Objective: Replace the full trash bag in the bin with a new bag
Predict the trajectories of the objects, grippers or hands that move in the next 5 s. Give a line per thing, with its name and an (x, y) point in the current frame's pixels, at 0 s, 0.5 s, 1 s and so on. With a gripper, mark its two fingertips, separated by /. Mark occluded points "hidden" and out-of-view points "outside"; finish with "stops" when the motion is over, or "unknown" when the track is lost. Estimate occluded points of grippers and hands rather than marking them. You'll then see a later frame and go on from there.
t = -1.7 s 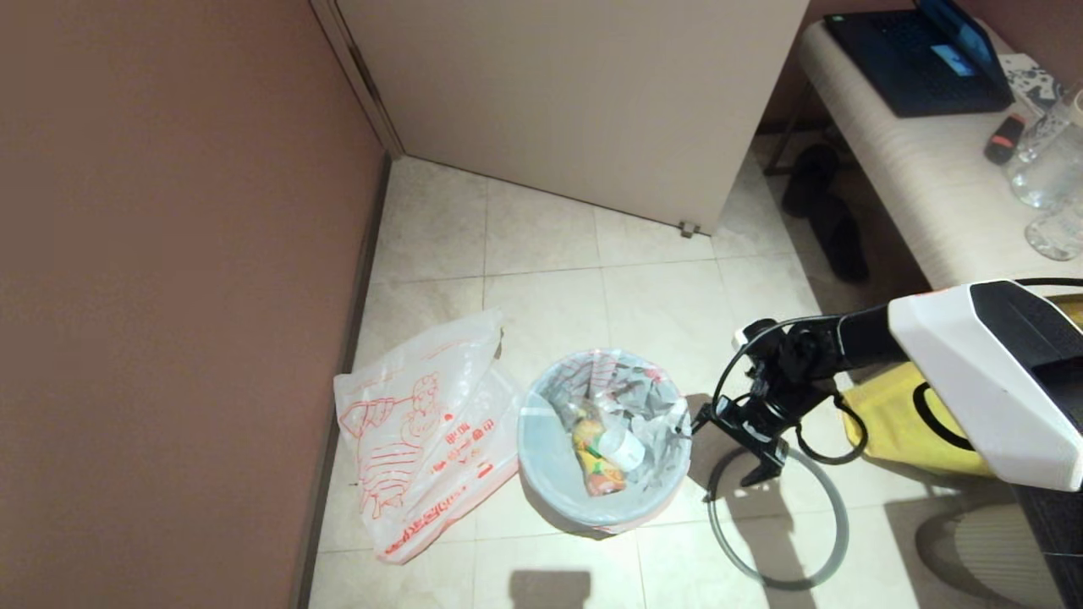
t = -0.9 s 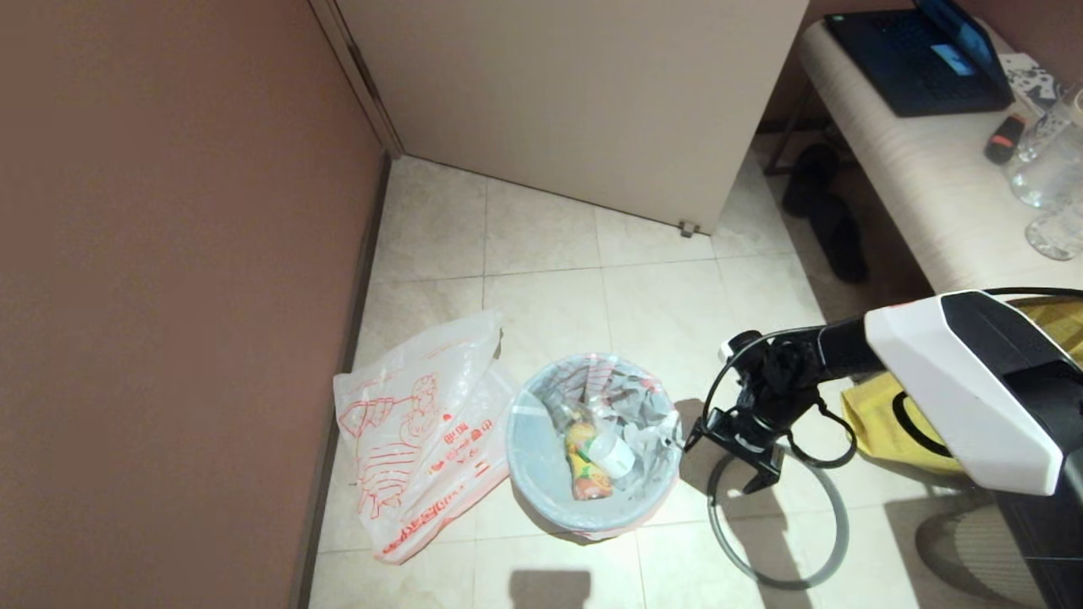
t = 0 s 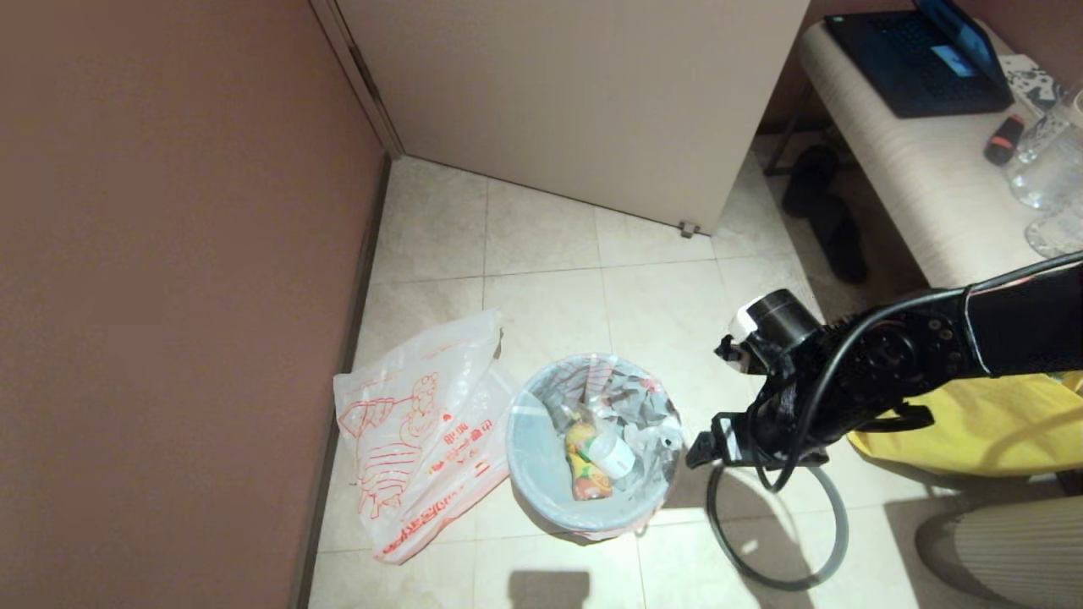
gray trash bin with full plastic liner: (596, 447) (596, 447) (599, 454) (596, 493) (604, 456) (611, 413) (619, 372) (642, 377) stops
robot's right gripper: (690, 462)/(768, 460) (658, 488)/(725, 470) (659, 497)/(705, 484) (665, 467)/(673, 466) (670, 412)/(677, 411) (675, 377)/(682, 377) (680, 349)/(694, 351) (675, 346)/(718, 353) (718, 331)/(774, 345) (753, 373)/(760, 382) (738, 406)/(743, 414)

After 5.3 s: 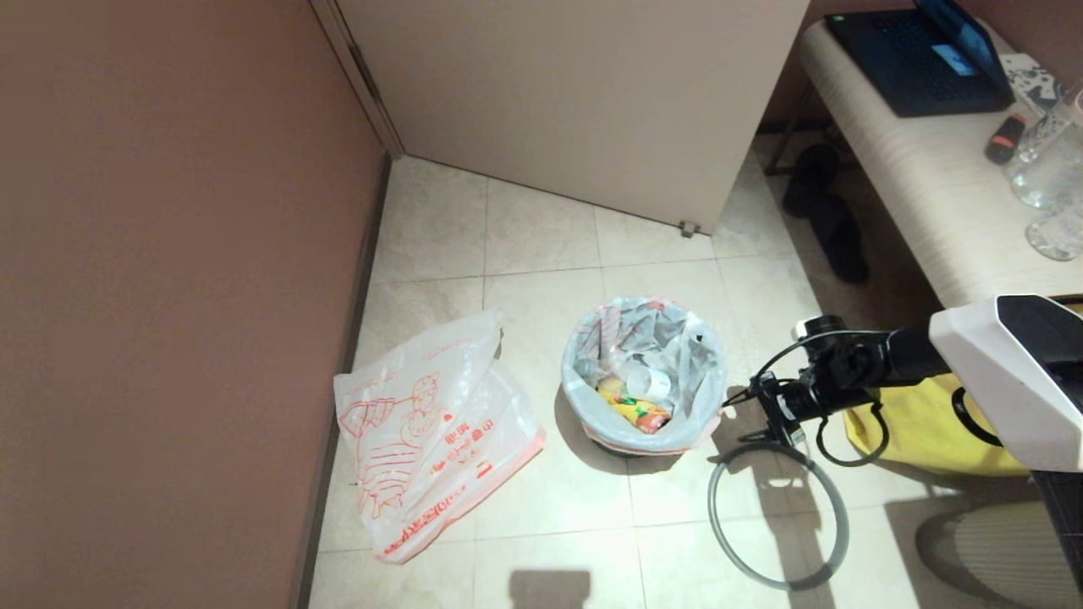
robot's right gripper: (729, 404)/(744, 435) (727, 386)/(743, 435) (724, 390)/(745, 443) (726, 417)/(759, 469) (731, 427)/(774, 476) (808, 511)/(881, 523) (793, 512)/(834, 474) (768, 451)/(796, 400) (738, 447)/(767, 399) (708, 424)/(741, 380) (706, 408)/(744, 366)

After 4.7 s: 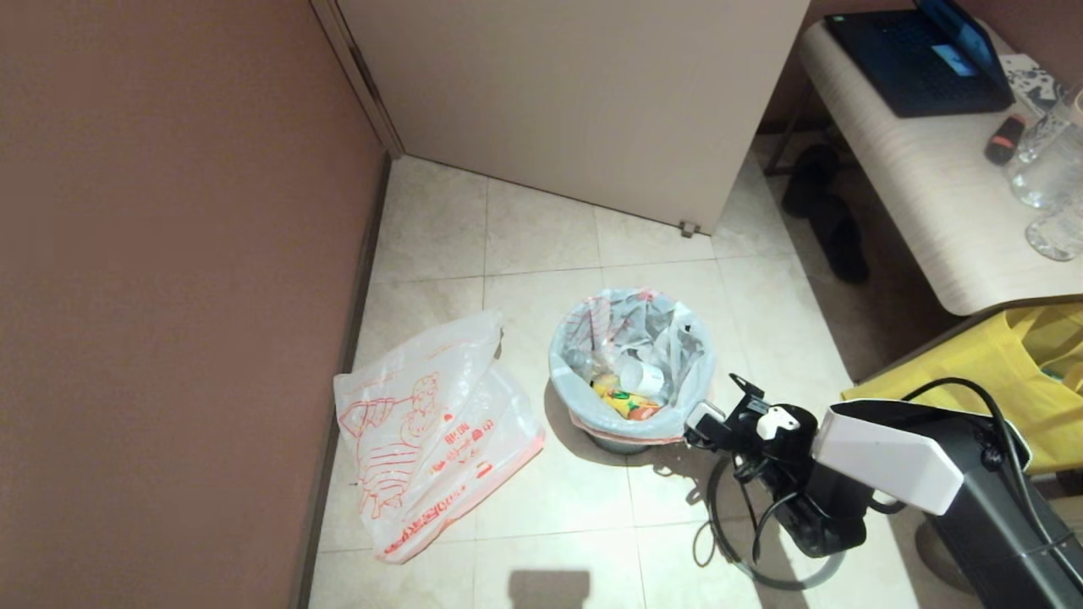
robot's right gripper: (703, 417)/(737, 374) (712, 417)/(750, 375) (711, 430)/(757, 390) (698, 420)/(747, 383) (712, 422)/(761, 388) (709, 404)/(761, 374) (726, 382)/(786, 366) (730, 410)/(790, 393) (705, 438)/(761, 415) (701, 394)/(758, 376) (704, 386)/(762, 368)

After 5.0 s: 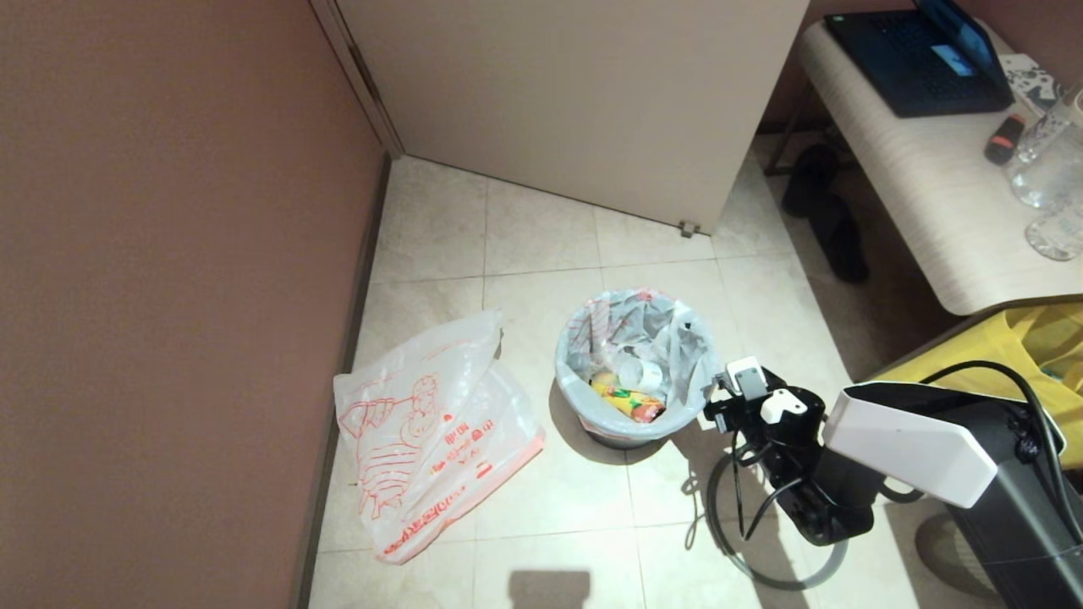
robot's right gripper: (704, 386)/(762, 368) (713, 382)/(761, 367) (747, 370)/(749, 370) (763, 353)/(764, 352) (752, 384)/(753, 384) (753, 361)/(754, 362) (753, 365)/(753, 366) (745, 384)/(745, 385) (749, 383)/(750, 384) (759, 385)/(761, 385) (781, 438)/(782, 438)

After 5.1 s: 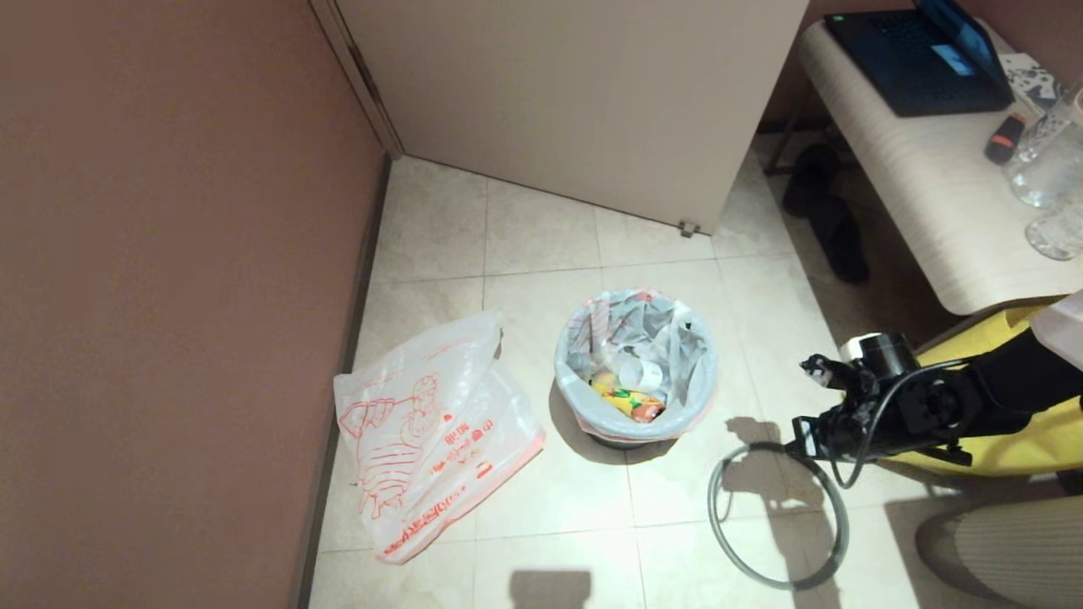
robot's right gripper: (790, 448)/(791, 448) (796, 420)/(798, 421) (813, 416)/(815, 417) (825, 427)/(826, 427) (781, 402)/(782, 402) (771, 379)/(771, 380) (776, 380)/(777, 381) (774, 382)/(775, 383) (767, 375)/(768, 376) (767, 386)/(768, 387) (767, 386)/(768, 387)

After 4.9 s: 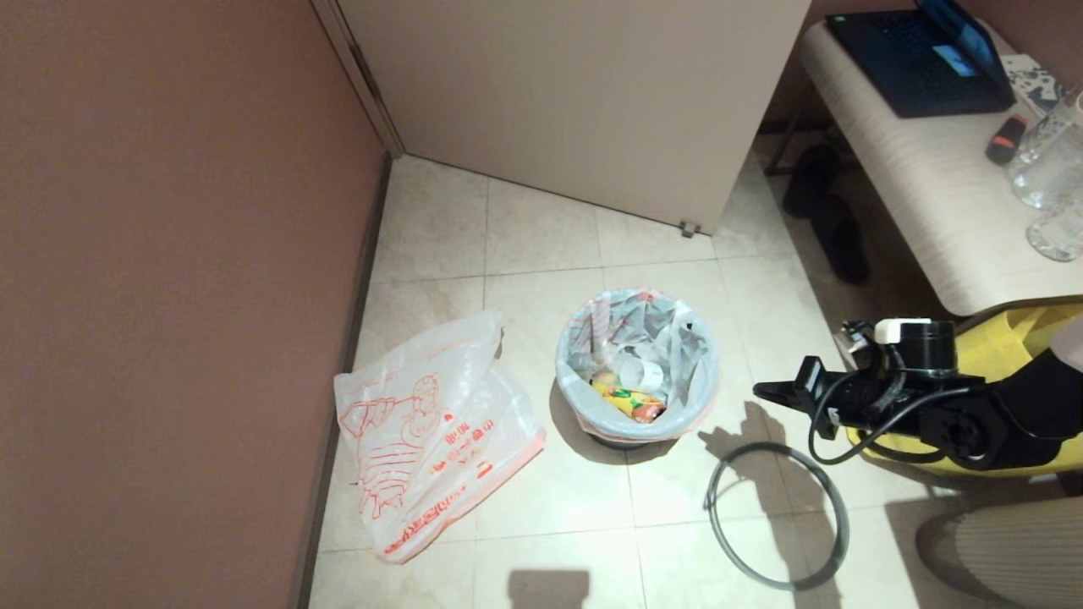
gray trash bin with full plastic liner: (636, 369) (636, 369) (636, 369) (636, 369) (636, 369) (636, 369) (635, 369) (630, 368) (626, 367) (622, 362) (619, 353)
robot's right gripper: (763, 387)/(764, 388) (746, 389)/(747, 390) (743, 370)/(743, 371) (741, 357)/(741, 359) (737, 344)/(743, 379) (706, 345)/(708, 394) (708, 359)/(714, 414) (723, 397)/(752, 456) (674, 425)/(719, 485) (674, 399)/(713, 455) (700, 332)/(730, 385)

